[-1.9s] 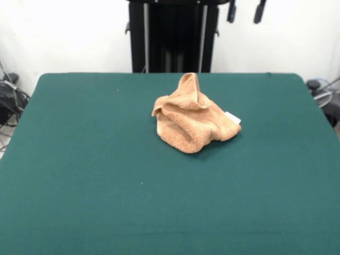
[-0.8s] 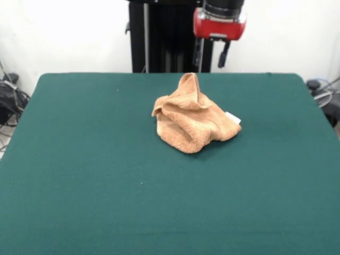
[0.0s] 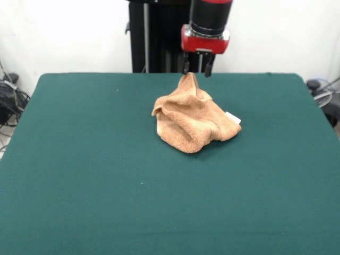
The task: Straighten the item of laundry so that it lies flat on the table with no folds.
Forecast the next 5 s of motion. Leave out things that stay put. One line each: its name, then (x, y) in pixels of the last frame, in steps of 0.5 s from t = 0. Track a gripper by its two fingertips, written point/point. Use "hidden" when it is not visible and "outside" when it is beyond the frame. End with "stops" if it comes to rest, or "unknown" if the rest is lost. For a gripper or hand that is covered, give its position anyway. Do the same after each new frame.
gripper: (206, 75)/(190, 74) (200, 76)/(183, 75) (198, 77)/(182, 76) (190, 76)/(173, 74) (187, 75)/(169, 73) (193, 77)/(176, 76) (196, 83)/(179, 82) (195, 90)/(177, 89) (193, 94)/(175, 93) (188, 96)/(170, 94) (188, 99)/(170, 97)

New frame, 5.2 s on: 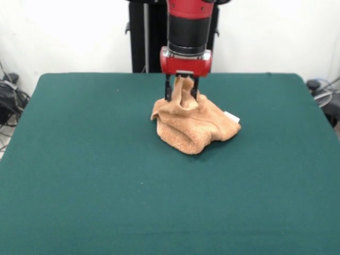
orange towel: (191, 120) (192, 120) (192, 120) (192, 120) (192, 112) (193, 102) (191, 95) (190, 85) (188, 75) (177, 64) (165, 50)
gripper: (191, 101)/(173, 100) (183, 102)/(183, 102) (184, 102)/(184, 102) (183, 100)/(183, 100) (181, 81)/(181, 81) (184, 60)/(184, 60) (184, 49)/(184, 49) (186, 31)/(186, 31) (187, 16)/(187, 16) outside outside

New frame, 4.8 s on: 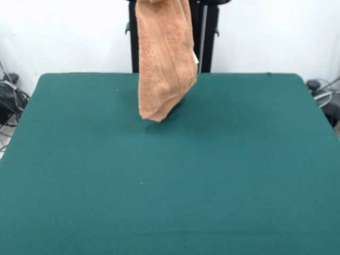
orange towel: (165, 53) (165, 42) (163, 38) (159, 35) (158, 36) (168, 56) (185, 88) (190, 91) (192, 93) (193, 99) (192, 105)
gripper: outside outside outside outside outside outside (173, 49)/(173, 49) (186, 51)/(186, 51) (195, 55)/(195, 55) (201, 66)/(201, 66) (201, 82)/(201, 82)

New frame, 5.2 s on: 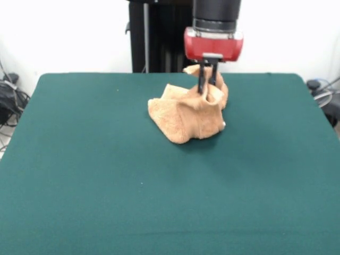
orange towel: (191, 108) (200, 115) (208, 121) (219, 130) (224, 135) stops
gripper: (209, 93)/(209, 93) (235, 122)/(234, 122) (247, 146)/(247, 146) (261, 153)/(240, 151) (257, 152)/(236, 150) (240, 148)/(217, 145) (224, 134)/(202, 131) (207, 129)/(186, 126) (185, 123)/(165, 120) (167, 119)/(148, 116) (152, 123)/(134, 119)

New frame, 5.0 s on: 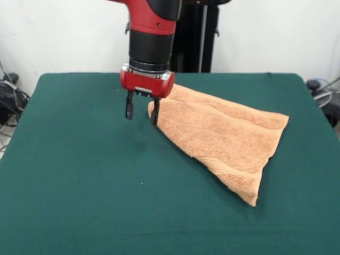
gripper: (152, 123)/(134, 119) (152, 124)/(134, 120) (159, 128)/(141, 124) (166, 130)/(148, 127) (166, 132)/(149, 129) (165, 134)/(149, 131) (169, 131)/(152, 128) (193, 124)/(175, 121) (203, 121)/(184, 119) (209, 118)/(191, 115) (215, 117)/(197, 114)

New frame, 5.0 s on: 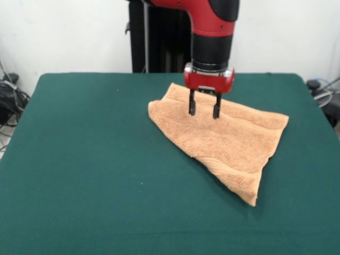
gripper: (215, 117)/(197, 114) (227, 116)/(210, 114) (245, 117)/(227, 114) (256, 117)/(238, 114) (266, 117)/(249, 114) (265, 117)/(248, 114) (266, 118)/(249, 114) (271, 119)/(255, 115) (276, 121)/(259, 116) (277, 125)/(260, 120) (279, 130)/(262, 126)

